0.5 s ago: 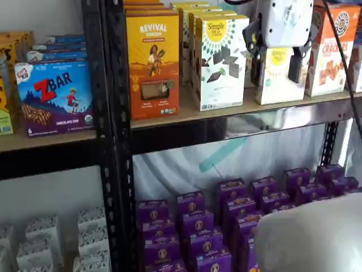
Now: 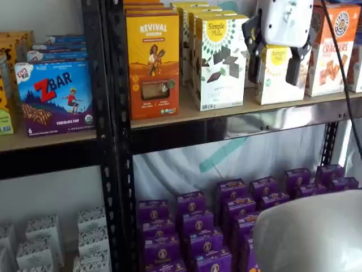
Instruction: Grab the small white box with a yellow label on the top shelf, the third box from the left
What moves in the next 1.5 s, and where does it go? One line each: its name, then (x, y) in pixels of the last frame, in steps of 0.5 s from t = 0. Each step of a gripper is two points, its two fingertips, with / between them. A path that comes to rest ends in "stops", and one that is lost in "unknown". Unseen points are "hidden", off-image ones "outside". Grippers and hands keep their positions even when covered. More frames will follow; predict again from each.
robot gripper: (252, 83)/(291, 84) (257, 80)/(296, 77) (259, 74)/(295, 69) (260, 69)/(294, 64)

